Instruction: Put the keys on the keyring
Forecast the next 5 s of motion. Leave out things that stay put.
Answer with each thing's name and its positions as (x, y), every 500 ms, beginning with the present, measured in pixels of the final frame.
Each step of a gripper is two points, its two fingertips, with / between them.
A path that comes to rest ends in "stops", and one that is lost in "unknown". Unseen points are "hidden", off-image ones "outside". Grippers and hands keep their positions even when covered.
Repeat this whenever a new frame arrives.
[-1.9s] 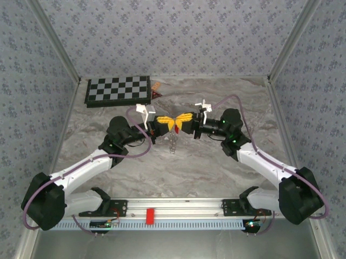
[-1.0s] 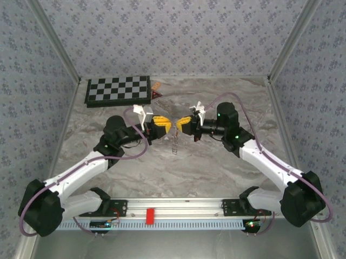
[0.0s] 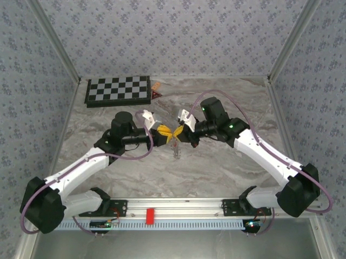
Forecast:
metal key organizer with rings: (176, 145) (175, 146) (173, 148) (173, 148) (174, 147) (174, 149) (171, 150) (175, 142) (174, 142) (173, 142) (169, 142)
red-headed key: (176, 142) (176, 142) (175, 142) (175, 142) (176, 142) (176, 142) (175, 141) (175, 137) (175, 135) stops
robot's left gripper: (170, 131)/(172, 135) (171, 131)/(173, 135) (171, 131)/(173, 135) (172, 132)/(173, 135) (173, 134)/(173, 136) (172, 132)/(174, 136) (173, 134)/(173, 134) (173, 131)/(173, 131) (172, 127)/(172, 127) stops
robot's right gripper: (174, 136)/(174, 136) (174, 136)/(174, 136) (174, 136)/(174, 136) (174, 136)/(174, 136) (175, 137)/(175, 137) (175, 135)/(175, 135) (174, 134)/(174, 134) (178, 131)/(179, 127) (177, 128)/(178, 125) (177, 127)/(177, 127) (176, 129)/(176, 129)

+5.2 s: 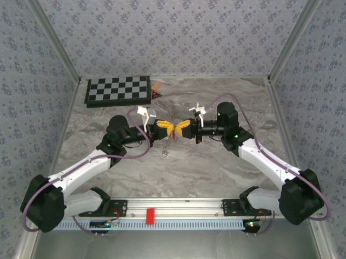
metal key organizer with rings: (167, 142) (171, 139) (171, 138) (171, 138) (170, 138) (170, 138) (171, 140) (173, 145) (172, 149) stops
red-headed key: (174, 134) (175, 131) (175, 129) (175, 130) (175, 130) (174, 131) (174, 133) (175, 139) (176, 143) (175, 146) (175, 147)
robot's left gripper: (173, 125)/(173, 125) (173, 123)/(173, 123) (173, 121)/(173, 121) (173, 121)/(173, 121) (172, 121)/(172, 121) (172, 121)/(172, 121) (170, 120)/(172, 124) (167, 128)/(169, 133) (167, 132)/(170, 137) (169, 133)/(171, 138) (171, 136)/(172, 140)
robot's right gripper: (176, 129)/(176, 129) (180, 126)/(181, 123) (181, 121)/(182, 117) (176, 123)/(177, 119) (174, 125)/(175, 122) (174, 124)/(174, 124) (174, 127)/(174, 127) (176, 133)/(176, 133) (176, 139)/(176, 139) stops

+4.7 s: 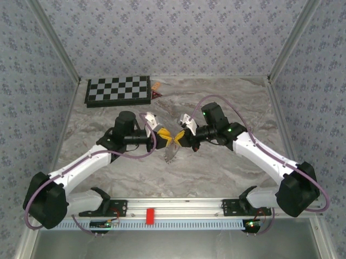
metal key organizer with rings: (171, 151) (172, 151) (171, 153) (172, 149) (175, 139) (174, 135) (174, 132) (176, 133) stops
red-headed key: (175, 146) (175, 147) (174, 146) (175, 142) (176, 132) (176, 127) (176, 123) (176, 123) stops
robot's left gripper: (170, 134)/(171, 139) (171, 137)/(172, 140) (173, 140)/(173, 140) (173, 136)/(173, 136) (173, 122)/(173, 122) (173, 116)/(173, 116) stops
robot's right gripper: (175, 141)/(175, 141) (175, 141)/(175, 141) (175, 141)/(175, 141) (177, 137)/(179, 134) (183, 126)/(186, 121) (181, 119)/(184, 115) (181, 115)/(183, 112) (179, 116)/(180, 114) (178, 117)/(179, 117) (177, 119)/(177, 119) (177, 119)/(177, 119)

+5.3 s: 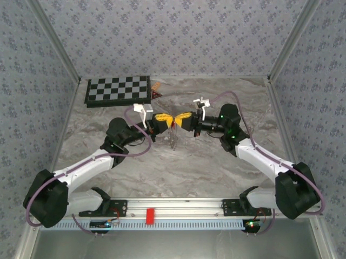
robot's left gripper: (172, 117)/(172, 117) (171, 115)/(171, 115) (171, 117)/(171, 117) (170, 117)/(170, 117) (169, 115)/(169, 115) (169, 114)/(169, 114) (169, 114)/(169, 114) (169, 114)/(169, 114) (169, 114)/(169, 114) (162, 112)/(165, 116) (163, 122)/(166, 126)
robot's right gripper: (175, 120)/(175, 120) (174, 120)/(174, 120) (175, 121)/(175, 121) (174, 124)/(174, 124) (176, 129)/(176, 127) (178, 119)/(179, 116) (172, 120)/(173, 117) (171, 119)/(172, 118) (171, 117)/(171, 117) (173, 120)/(173, 120) (176, 125)/(176, 125)

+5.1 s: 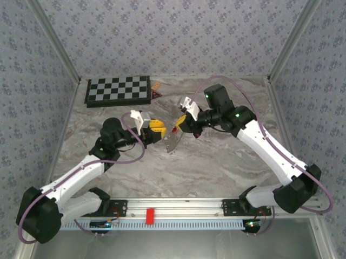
metal key organizer with rings: (173, 141) (173, 146) (175, 149) (174, 151) (172, 149) (172, 146) (175, 142) (177, 139) stops
red-headed key: (174, 130) (175, 137) (175, 142) (173, 142) (172, 140) (172, 135) (175, 131) (178, 129) stops
robot's left gripper: (164, 124)/(166, 128) (165, 131)/(167, 136) (167, 132)/(168, 137) (168, 134)/(169, 138) (170, 138)/(170, 139) (170, 136)/(170, 136) (170, 127)/(170, 127) (173, 125)/(173, 125) stops
robot's right gripper: (177, 126)/(177, 126) (176, 135)/(176, 135) (174, 137)/(174, 137) (172, 139)/(172, 139) (172, 139)/(172, 139) (173, 138)/(173, 136) (183, 128)/(186, 123) (179, 121)/(182, 117) (180, 124)/(182, 119) stops

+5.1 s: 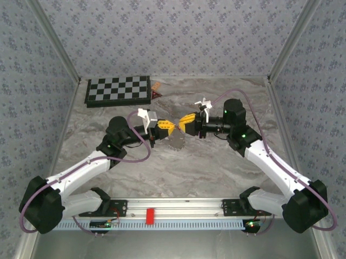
robot's right gripper: (179, 124)/(180, 122) (179, 125)/(179, 125) (179, 127)/(179, 127) (179, 128)/(179, 128) (179, 128)/(179, 127) (183, 133)/(185, 129) (179, 135)/(181, 130) (179, 131)/(179, 131) (180, 132)/(180, 132) (181, 131)/(181, 131) (183, 129)/(183, 129)

